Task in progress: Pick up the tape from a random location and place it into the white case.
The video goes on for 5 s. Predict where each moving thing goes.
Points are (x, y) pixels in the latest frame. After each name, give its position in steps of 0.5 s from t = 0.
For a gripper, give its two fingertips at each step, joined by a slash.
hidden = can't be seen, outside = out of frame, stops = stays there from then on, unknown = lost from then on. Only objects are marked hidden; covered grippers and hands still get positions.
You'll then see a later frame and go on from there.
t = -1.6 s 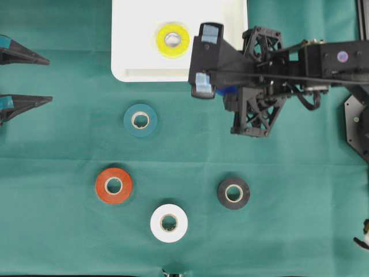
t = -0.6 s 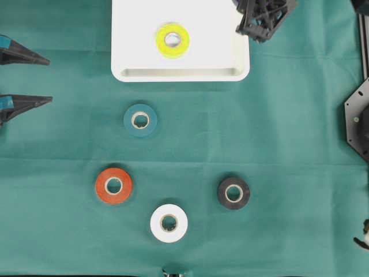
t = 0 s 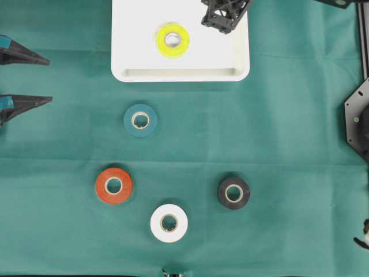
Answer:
blue tape roll: hidden hidden hidden (208, 6) (207, 25) (209, 33) stops
robot's right gripper: (206, 0)/outside outside (203, 3)/outside (198, 26)/(203, 12) (200, 44)/(205, 31) (200, 49)/(204, 36) (197, 57)/(209, 25) (200, 31)/outside (227, 6)/outside (224, 8)/outside (199, 90)/(212, 45)

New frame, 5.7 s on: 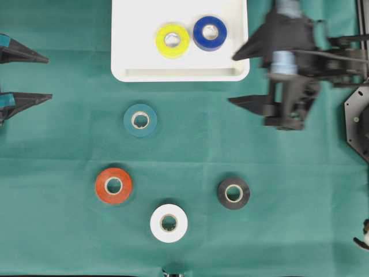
robot's left gripper: (49, 58)/(52, 101) (49, 57)/(52, 100) (49, 57)/(53, 99) (49, 57)/(53, 99) (52, 70)/(51, 114) (53, 101)/(41, 145) (53, 101)/(41, 145) (76, 104)/(65, 149) (126, 112)/(116, 158) (135, 110)/(126, 155) (136, 111)/(126, 154)
robot's right gripper: (228, 102)/(237, 56) (282, 114)/(283, 69) (292, 124)/(290, 83) stops

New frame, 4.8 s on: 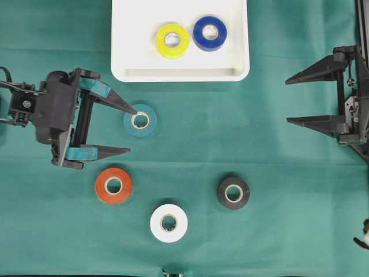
robot's left gripper: (135, 110)/(126, 154) (136, 111)/(126, 153) (134, 111)/(124, 153) (136, 111)/(126, 153) (139, 118)/(130, 156) (140, 119)/(132, 156) (141, 117)/(134, 153) (141, 118)/(134, 153) (140, 118)/(133, 152) (135, 131)/(133, 139) (134, 131)/(133, 139)

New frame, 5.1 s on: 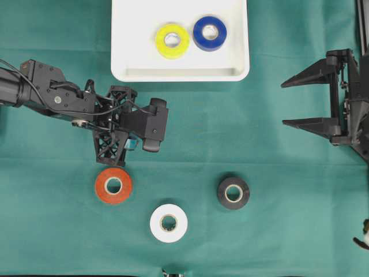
teal tape roll: hidden hidden hidden hidden (114, 88) (114, 88) (114, 85) (114, 79) (107, 14) (99, 0) hidden
robot's left gripper: (134, 130)/(133, 138) (130, 125)/(128, 133) (129, 114)/(127, 124) (117, 102)/(115, 113) (114, 96)/(112, 108) (114, 96)/(111, 108) (114, 96)/(111, 108) (114, 89)/(113, 101) (111, 25)/(112, 36) (103, 2)/(106, 13) (121, 2)/(123, 12)

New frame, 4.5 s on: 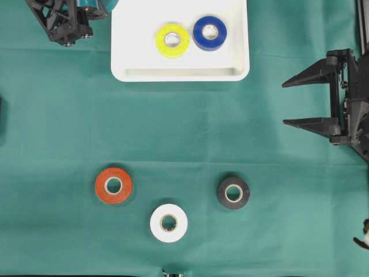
teal tape roll: (99, 0) hidden hidden hidden hidden hidden (135, 12) (139, 18) (142, 23) stops
robot's left gripper: (103, 2)/(106, 13) (120, 2)/(123, 13) outside/(150, 3) outside/(149, 3) outside/(149, 5) (150, 19)/(152, 28) (142, 19)/(145, 27) (145, 23)/(148, 31) (142, 10)/(153, 43) (141, 9)/(152, 42) outside/(152, 17)

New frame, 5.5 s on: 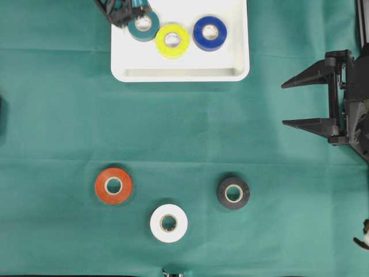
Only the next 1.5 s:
robot's left gripper: outside/(152, 14) (165, 44)/(165, 88) (167, 70)/(164, 114) (131, 56)/(129, 103)

